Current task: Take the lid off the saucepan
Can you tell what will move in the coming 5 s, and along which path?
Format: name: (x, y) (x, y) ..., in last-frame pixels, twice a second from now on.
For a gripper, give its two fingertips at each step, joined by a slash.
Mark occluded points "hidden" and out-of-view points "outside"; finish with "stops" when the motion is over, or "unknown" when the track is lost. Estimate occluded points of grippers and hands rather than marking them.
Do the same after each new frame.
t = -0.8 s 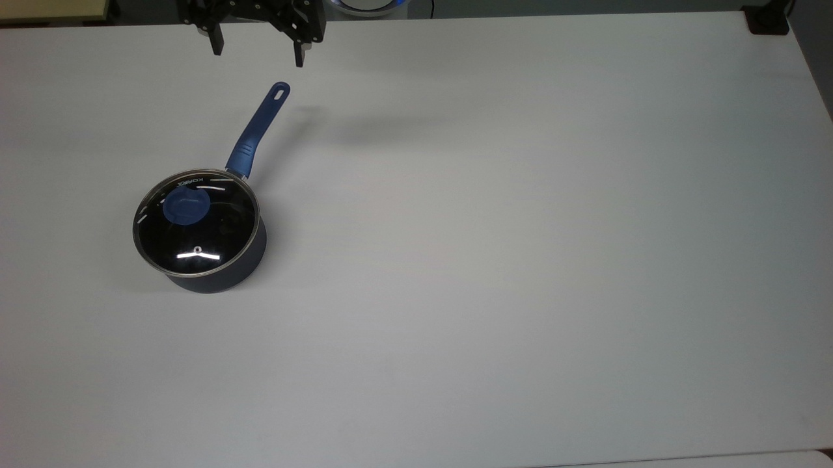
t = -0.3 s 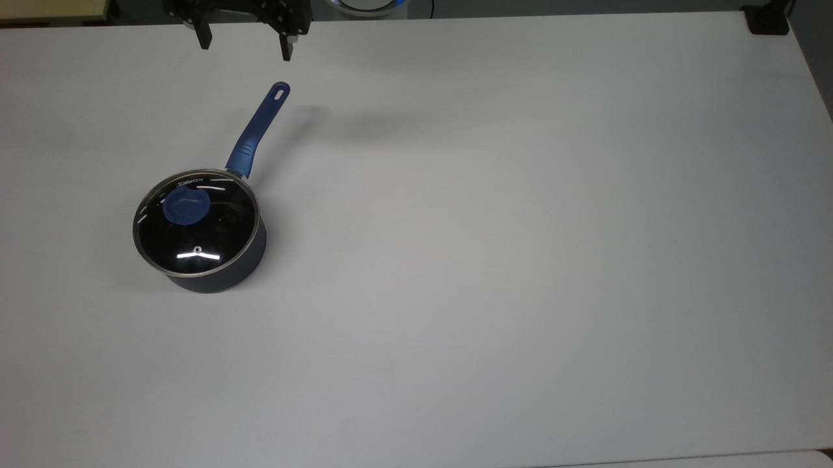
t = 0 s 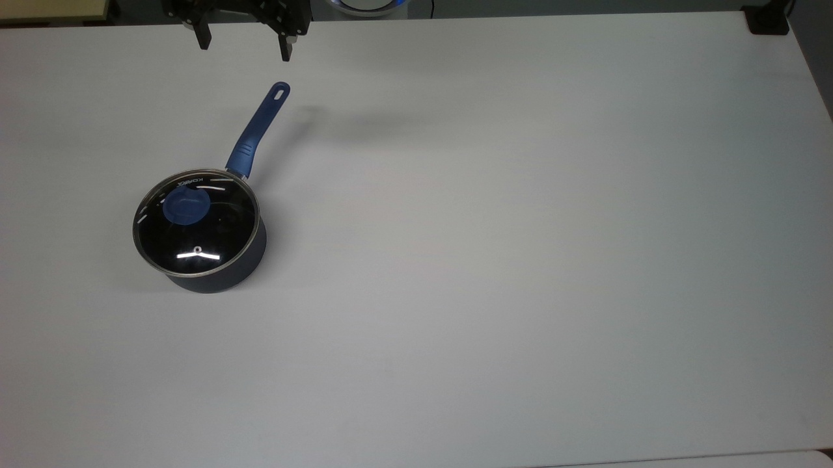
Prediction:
glass lid with blue knob: (195, 221) (195, 221) (195, 221) (195, 221) (195, 221) (194, 220) (189, 219) (174, 188) (139, 127) (119, 118) (134, 146)
gripper: (209, 45)/(283, 56) (167, 105)/(234, 121) (158, 159)/(219, 179) (138, 174)/(197, 195) (145, 188)/(203, 207) (148, 192)/(208, 209) (166, 204)/(207, 214) (138, 179)/(183, 187) (117, 105)/(159, 108) (94, 103)/(133, 107) (109, 131)/(147, 134)

